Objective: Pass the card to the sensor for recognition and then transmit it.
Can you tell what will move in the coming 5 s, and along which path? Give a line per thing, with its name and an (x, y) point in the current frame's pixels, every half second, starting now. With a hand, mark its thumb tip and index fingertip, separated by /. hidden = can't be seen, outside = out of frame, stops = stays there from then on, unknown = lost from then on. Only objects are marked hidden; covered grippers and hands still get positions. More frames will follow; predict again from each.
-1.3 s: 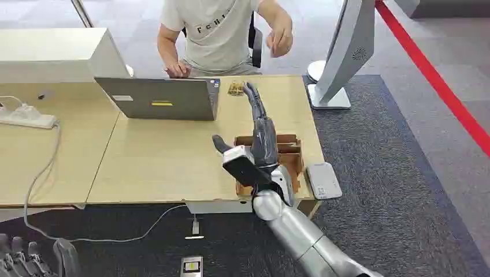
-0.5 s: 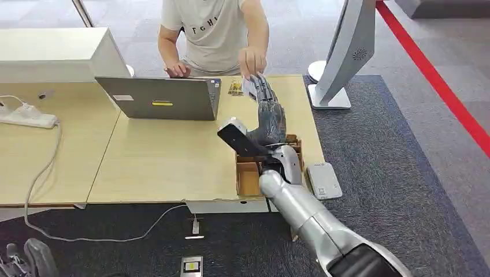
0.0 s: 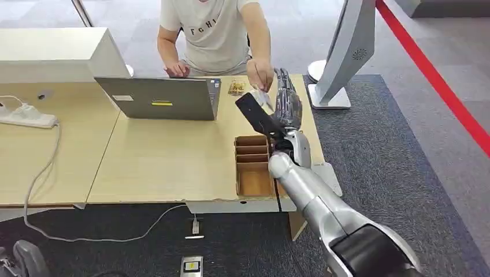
white card: (263, 99) (257, 100) (252, 101) (247, 102) (249, 106) (271, 127) (321, 137) (341, 153) (345, 170) (325, 181) (317, 182)
right robot hand: (257, 99)/(276, 70) (254, 102)/(265, 80) (251, 104)/(254, 90) (248, 106)/(243, 99) (250, 112)/(245, 107) (269, 135)/(266, 129) (317, 148)/(313, 139) (337, 162)/(334, 154) (342, 176)/(339, 169) (321, 185)/(318, 178) (314, 187)/(310, 182)
left robot hand: (20, 244)/(2, 251) (31, 244)/(10, 250) (42, 243)/(18, 249) (54, 243)/(27, 249) (70, 245)/(43, 249) (63, 245)/(40, 250) (37, 246)/(21, 251) (18, 249)/(8, 255) (4, 251)/(0, 259) stops
human hand on the right: (255, 84)/(262, 90) (253, 81)/(260, 86) (251, 78)/(258, 82) (250, 75)/(256, 78) (265, 87)/(270, 97) (266, 91)/(272, 103) stops

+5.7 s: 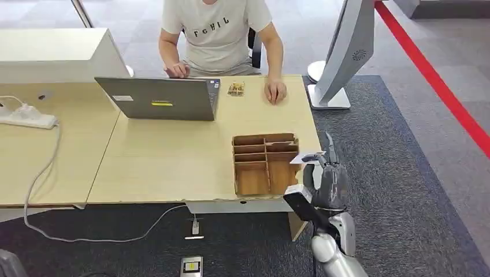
white card: (308, 158) (315, 135) (257, 98) (223, 107) (217, 105) (227, 99) (244, 93) (260, 86) (263, 83) (262, 83) hidden
right robot hand: (309, 165)/(302, 159) (316, 145)/(310, 138) (260, 106)/(252, 101) (226, 115)/(219, 111) (214, 118)/(208, 115) (219, 126)/(219, 113) (232, 138)/(241, 109) (246, 149)/(263, 106) (288, 153)/(307, 114) (288, 156)/(304, 116) (283, 158)/(296, 119)
left robot hand: (2, 253)/(0, 260) (3, 253)/(0, 260) (5, 250)/(0, 258) (24, 247)/(7, 255) (43, 245)/(22, 253) (57, 245)/(35, 251) (67, 245)/(45, 250) (78, 245)/(55, 248) (32, 246)/(19, 251) (15, 246)/(4, 251) (10, 247)/(0, 253)
human hand on the right: (266, 92)/(272, 103) (259, 74)/(266, 87) (248, 73)/(256, 89) (223, 92)/(230, 100) (210, 104)/(219, 105) (219, 102)/(228, 102) (238, 91)/(247, 93) (258, 80)/(266, 84) (260, 79)/(270, 82) (255, 78)/(260, 89) (253, 80)/(260, 92)

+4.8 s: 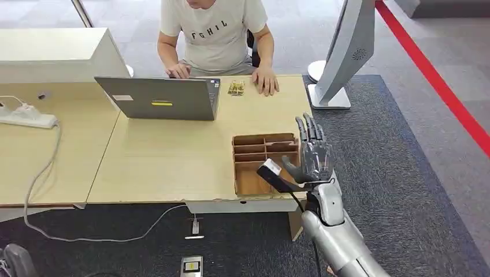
gold patterned card: (281, 144) (281, 144) (281, 144) (281, 144) (283, 143) hidden hidden (288, 138) (290, 137) stops
right robot hand: (284, 158)/(298, 119) (281, 158)/(292, 121) (277, 159)/(286, 122) (275, 157)/(281, 128) (276, 150)/(276, 143) (273, 152)/(273, 138) (269, 157)/(279, 119) (278, 144)/(294, 108) (283, 143)/(299, 110) (289, 142)/(304, 111) (293, 141)/(306, 116)
human hand on the left: (191, 70)/(187, 77) (190, 50)/(190, 57) (188, 30)/(193, 37) (190, 12)/(198, 17) (198, 0)/(206, 0) (195, 0)/(205, 0) (196, 0)/(206, 0) stops

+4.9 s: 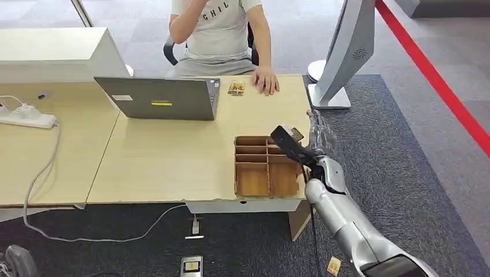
gold patterned card: (292, 135) (291, 138) (291, 138) (292, 138) (292, 137) (290, 139) (288, 142) (285, 143) stops
right robot hand: (293, 141)/(309, 112) (294, 140)/(296, 129) (293, 142)/(297, 122) (292, 143)/(299, 117) (293, 140)/(294, 127) (294, 139)/(292, 134) (292, 140)/(290, 136) (291, 131)/(289, 125) (299, 130)/(299, 116) (310, 139)/(316, 117) (322, 148)/(334, 117)
left robot hand: (13, 248)/(0, 256) (17, 247)/(3, 254) (20, 247)/(6, 254) (21, 247)/(7, 254) (21, 247)/(7, 254) (22, 247)/(9, 255) (23, 247)/(10, 255) (23, 248)/(11, 256) (18, 248)/(8, 256) (12, 248)/(4, 256) (6, 248)/(0, 256)
human hand on the left: (199, 0)/(209, 0) (200, 0)/(210, 0) (200, 0)/(211, 0) (201, 0)/(211, 0) (201, 0)/(212, 0) (202, 0)/(213, 0) (203, 0)/(214, 0) (200, 9)/(216, 7) (197, 26)/(210, 25) (196, 45)/(201, 49) (194, 64)/(192, 72)

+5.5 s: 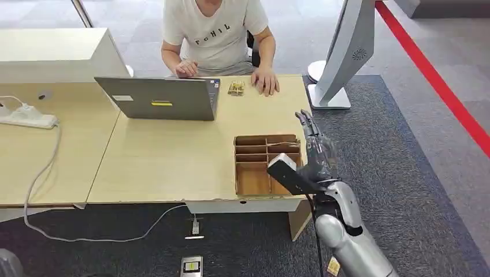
right robot hand: (288, 161)/(296, 114) (262, 157)/(279, 117) (264, 152)/(284, 121) (293, 154)/(311, 122) (293, 155)/(311, 121) (285, 154)/(303, 120) (278, 153)/(294, 124) (273, 152)/(284, 136) (276, 149)/(277, 142) (274, 152)/(288, 128) (286, 152)/(304, 123)

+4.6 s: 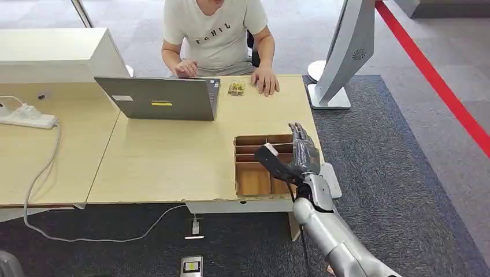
right robot hand: (273, 152)/(290, 125) (289, 151)/(308, 123) (299, 150)/(319, 122) (296, 148)/(306, 128) (314, 147)/(317, 137) (314, 146)/(318, 137) (307, 147)/(319, 129) (302, 147)/(317, 125) (298, 146)/(310, 126) (294, 145)/(304, 126) (292, 146)/(292, 140)

